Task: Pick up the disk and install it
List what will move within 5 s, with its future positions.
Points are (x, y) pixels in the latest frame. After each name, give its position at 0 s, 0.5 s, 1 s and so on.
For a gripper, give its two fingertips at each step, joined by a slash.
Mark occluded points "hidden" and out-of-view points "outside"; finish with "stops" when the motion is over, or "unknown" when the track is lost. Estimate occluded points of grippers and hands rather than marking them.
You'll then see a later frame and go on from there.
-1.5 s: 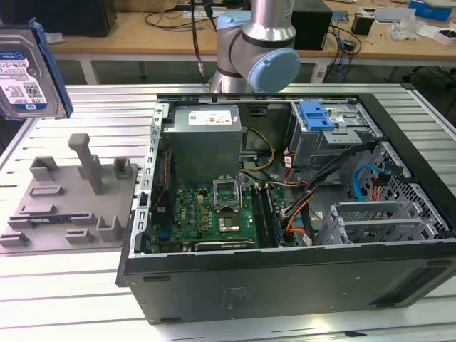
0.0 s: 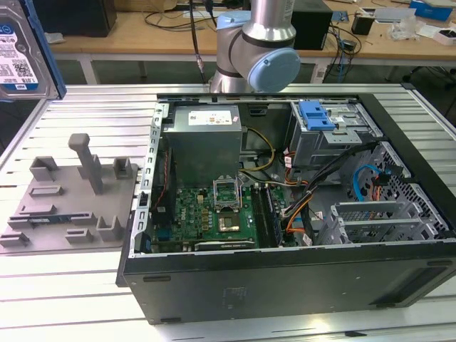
hard disk in blue caddy: (11, 51) (12, 51) (13, 51) (14, 50) (18, 51) (27, 53) (36, 55) (44, 58) (53, 60) (66, 63) (79, 67)
gripper: outside outside outside outside outside outside (3, 18)/outside (13, 21)/(4, 28) (26, 24)/(17, 31) (41, 27)/(33, 35) (56, 31)/(48, 38)

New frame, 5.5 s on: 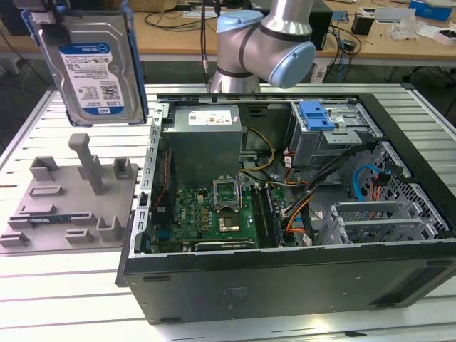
hard disk in blue caddy: (94, 70) (110, 73) (127, 78) (145, 83) (160, 87) (178, 90) (198, 94) (215, 98) (245, 105) (268, 110) (287, 114)
gripper: (73, 35)/(66, 43) (89, 39)/(83, 47) (108, 43)/(103, 52) (124, 47)/(120, 56) (139, 51)/(136, 61) (158, 55)/(156, 65) (178, 59)/(177, 70) (197, 64)/(198, 75) (225, 70)/(227, 81) (250, 75)/(254, 87) (276, 79)/(281, 92)

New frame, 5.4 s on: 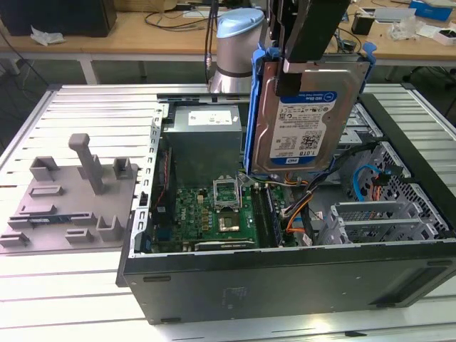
hard disk in blue caddy: (301, 116) (301, 116) (301, 116) (301, 116) (301, 116) (304, 117) (312, 120) (324, 124) (339, 127) (354, 130) (371, 133)
gripper: (281, 80)/(288, 93) (282, 80)/(288, 93) (282, 80)/(288, 93) (282, 80)/(288, 93) (282, 79)/(288, 92) (284, 82)/(290, 96) (292, 85)/(298, 100) (305, 87)/(312, 103) (319, 91)/(327, 107) (334, 94)/(344, 110) (352, 96)/(363, 113)

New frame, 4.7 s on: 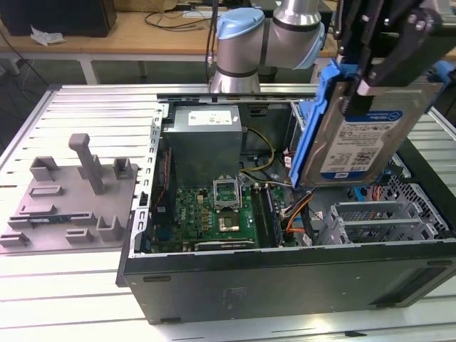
hard disk in blue caddy: (360, 131) (378, 135) (399, 138) (423, 141) (434, 143) (434, 143) (434, 143) (433, 143) (431, 143) (428, 143) (426, 143)
gripper: (341, 95)/(351, 111) (359, 97)/(370, 114) (382, 101)/(395, 117) (408, 104)/(423, 121) (421, 105)/(437, 122) (421, 105)/(437, 122) (421, 105)/(437, 122) (421, 106)/(436, 122) (418, 106)/(433, 123) (415, 105)/(430, 122) (413, 105)/(428, 122)

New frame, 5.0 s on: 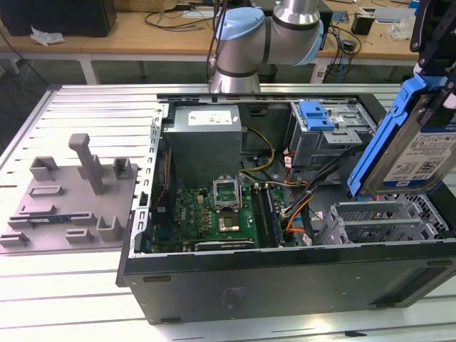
hard disk in blue caddy: (426, 143) (425, 144) (423, 146) (422, 148) (420, 151) (419, 153) (418, 154) (417, 155) (417, 156) (416, 158) (416, 160)
gripper: (413, 105)/(428, 122) (412, 107)/(427, 124) (410, 110)/(425, 127) (408, 113)/(423, 130) (406, 116)/(420, 133) (405, 118)/(419, 135) (404, 119)/(418, 135) (403, 120)/(417, 137) (403, 122)/(416, 139) (402, 124)/(416, 141) (402, 127)/(416, 143)

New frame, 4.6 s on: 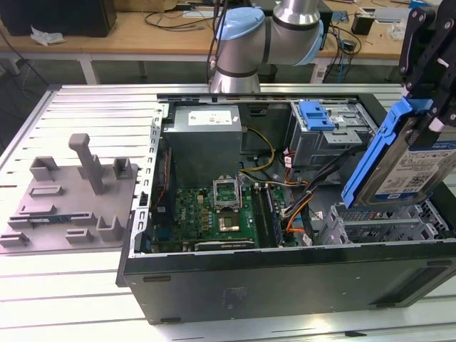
hard disk in blue caddy: (416, 158) (416, 161) (416, 163) (415, 164) (415, 165) (414, 167) (413, 168) stops
gripper: (402, 124)/(416, 141) (402, 127)/(416, 144) (402, 130)/(415, 147) (401, 131)/(415, 148) (401, 132)/(414, 149) (400, 134)/(413, 151) (400, 135)/(413, 152) (399, 137)/(412, 154) stops

